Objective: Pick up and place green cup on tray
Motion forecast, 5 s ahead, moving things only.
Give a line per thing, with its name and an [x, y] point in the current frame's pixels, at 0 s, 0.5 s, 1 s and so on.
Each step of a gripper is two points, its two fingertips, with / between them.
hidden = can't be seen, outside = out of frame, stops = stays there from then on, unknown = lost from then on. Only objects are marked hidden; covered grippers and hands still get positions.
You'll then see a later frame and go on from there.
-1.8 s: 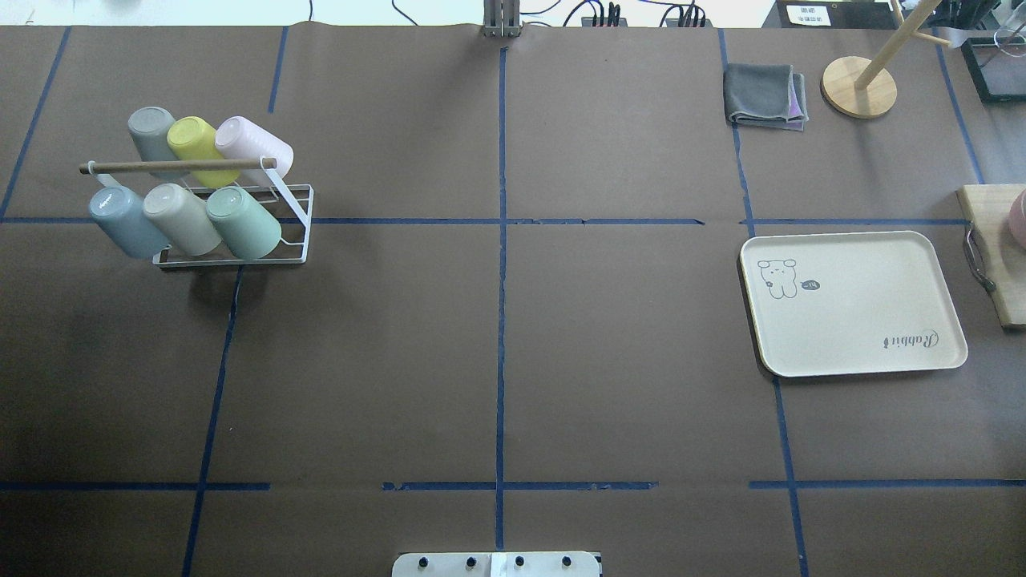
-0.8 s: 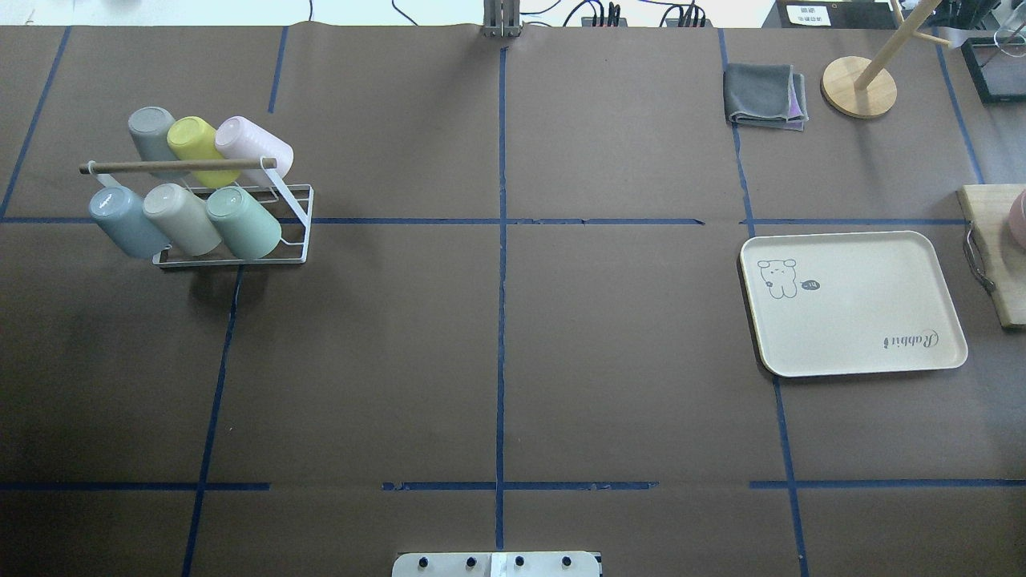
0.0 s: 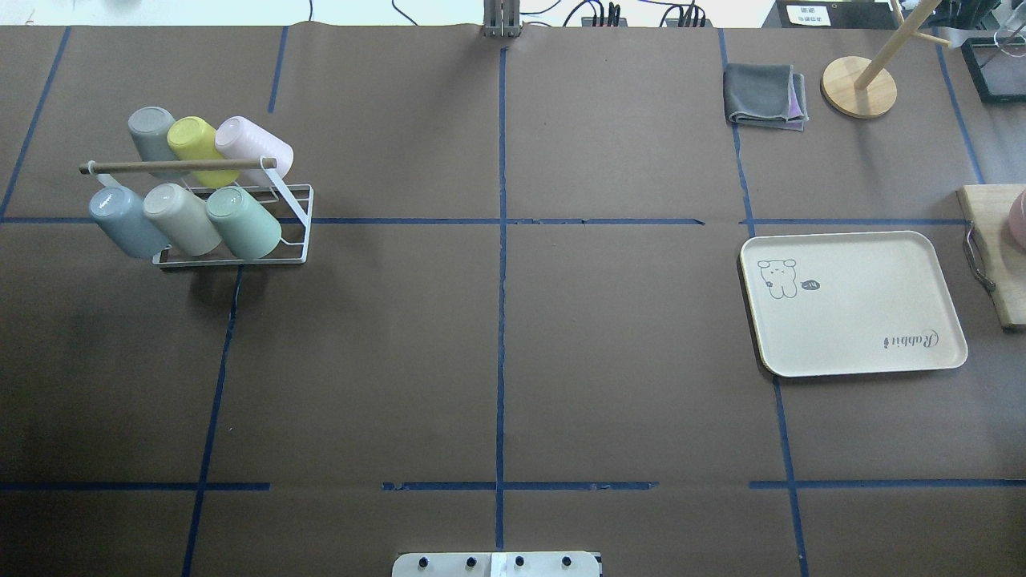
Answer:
robot's right gripper: outside outside outside [1017, 240]/outside [962, 272]/[1018, 273] [939, 294]/[994, 293] [932, 302]/[981, 301] [929, 308]/[974, 306] [929, 309]/[974, 307] [930, 311]/[972, 310] [932, 312]/[966, 311]

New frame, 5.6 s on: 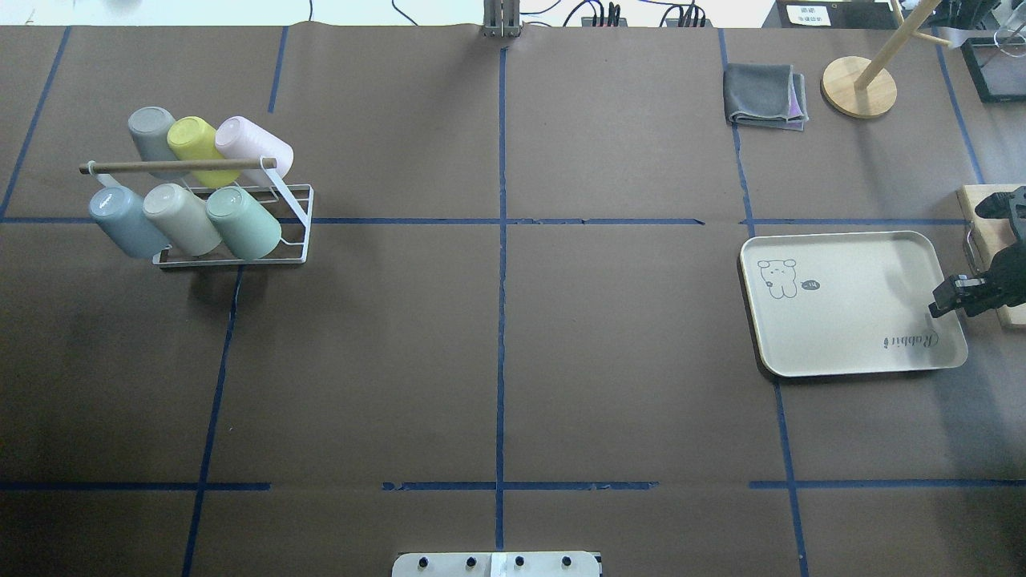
cream rabbit tray: [853, 303] [853, 303] [853, 303] [853, 303] [852, 303] [838, 298] [815, 288] [769, 261] [670, 243] [550, 273] [505, 307]
robot's right gripper: [933, 312]/[967, 311] [936, 313]/[963, 312] [936, 314]/[963, 313] [935, 312]/[959, 311] [947, 312]/[951, 311] [947, 309]/[950, 309] [924, 292]/[926, 292] [877, 262]/[879, 262] [777, 255]/[779, 255] [647, 293]/[649, 293] [609, 331]/[611, 332]

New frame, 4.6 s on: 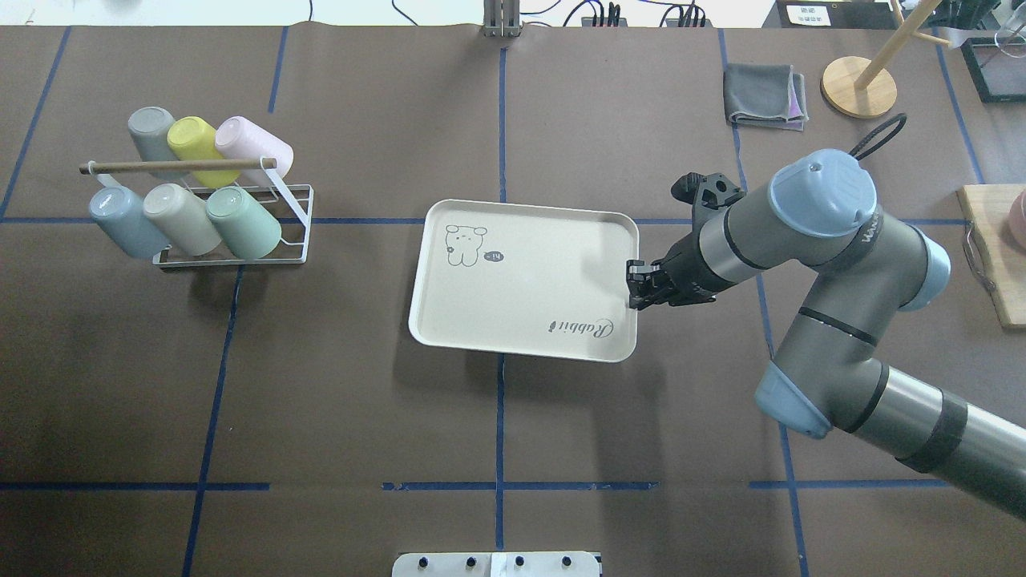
cream rabbit tray: [524, 280] [500, 314] [500, 321] stops
robot's left gripper: outside outside outside outside outside outside outside outside/[33, 241] [109, 202]/[105, 282] [208, 215]/[174, 281] [264, 215]/[206, 262]
robot's right gripper: [634, 303]/[636, 303] [606, 335]/[608, 335] [603, 333]/[617, 335] [603, 299]/[655, 310] [677, 247]/[732, 265] [789, 243]/[846, 255] [885, 247]/[946, 247] [963, 242]/outside [986, 247]/outside [989, 250]/outside [991, 255]/outside

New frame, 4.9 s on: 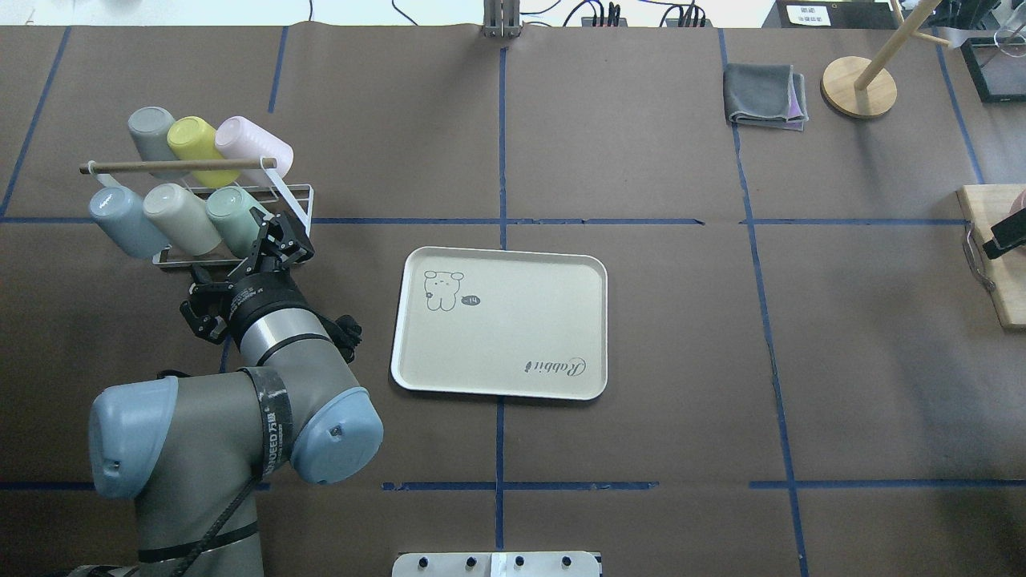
green cup: [244, 223] [244, 223] [243, 223] [242, 223] [237, 223] [236, 223] [234, 221] [234, 221] [231, 218] [228, 214] [220, 203]
robot's left gripper: [257, 214]/[201, 264] [279, 224]/[219, 265] [286, 229]/[229, 266] [271, 224]/[214, 259] [259, 216]/[203, 251] [262, 212]/[208, 247] [259, 205]/[205, 240] [256, 201]/[204, 235] [248, 199]/[208, 225] [248, 195]/[208, 221] [243, 185]/[201, 213]

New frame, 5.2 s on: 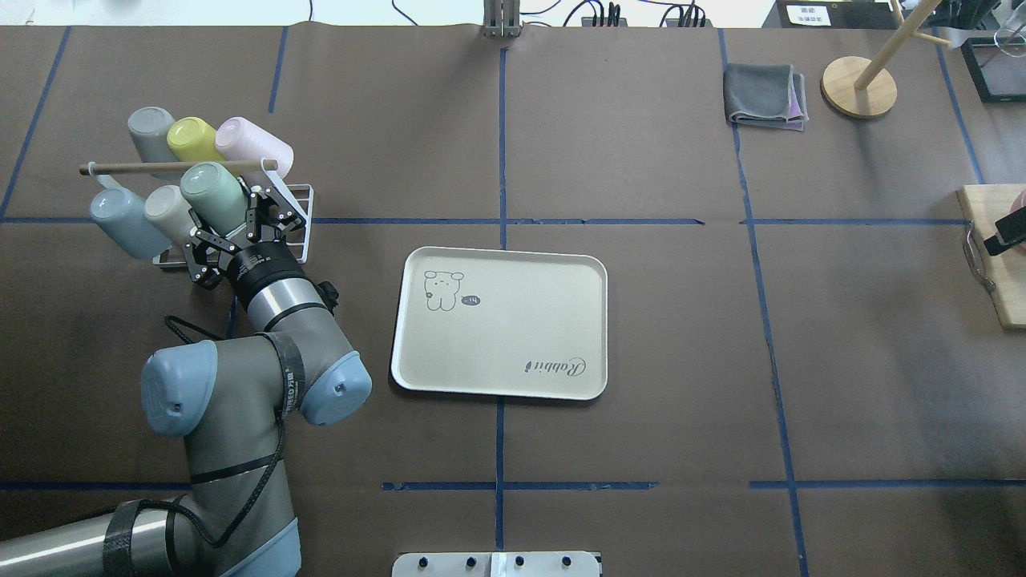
green cup: [216, 199] [191, 163] [197, 169] [208, 180] [286, 196] [369, 212] [445, 229] [478, 252] [501, 259] [506, 266] [504, 269]
robot's left gripper: [239, 179]/[196, 208] [216, 143]/[172, 175] [191, 107]/[153, 151] [210, 147]/[212, 205] [282, 184]/[310, 235] [368, 201]/[404, 239] [425, 219]/[464, 249] [462, 240]/[498, 271] [487, 249]/[520, 280] [495, 257]/[526, 286] [494, 260]/[525, 289]

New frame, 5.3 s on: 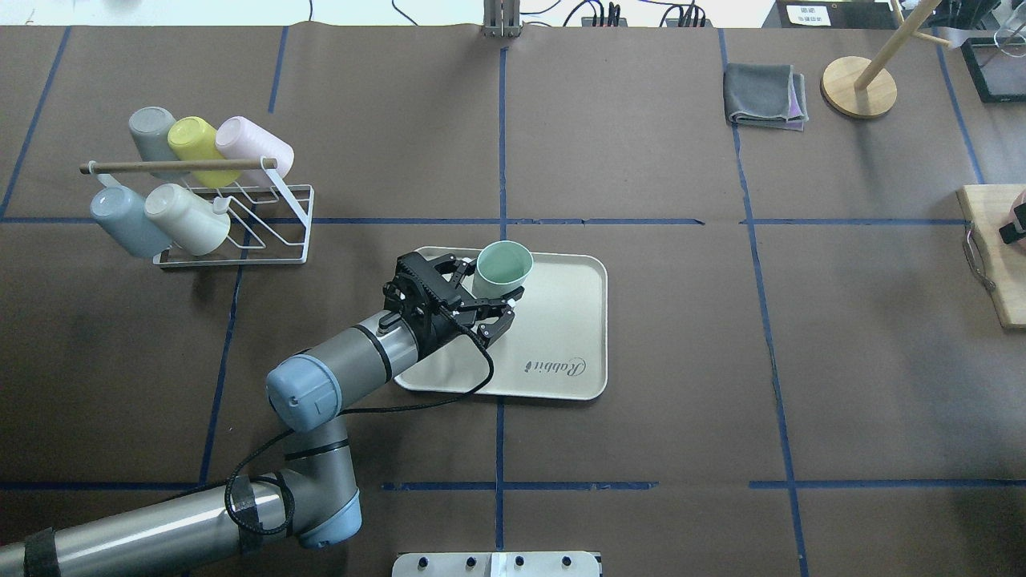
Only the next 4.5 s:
green cup: [502, 271] [500, 271] [486, 293] stops
robot's left gripper: [491, 261]/[521, 290] [489, 261]/[520, 290] [486, 257]/[525, 294] [489, 252]/[532, 293] [504, 225]/[554, 268] [454, 151]/[510, 193] [295, 58]/[361, 94] [38, 35]/[107, 56] outside outside
robot's right gripper: [1006, 237]/outside [1007, 238]/outside [1007, 238]/outside [1007, 238]/outside [1007, 237]/outside [1010, 231]/outside [1013, 227]/outside outside outside outside

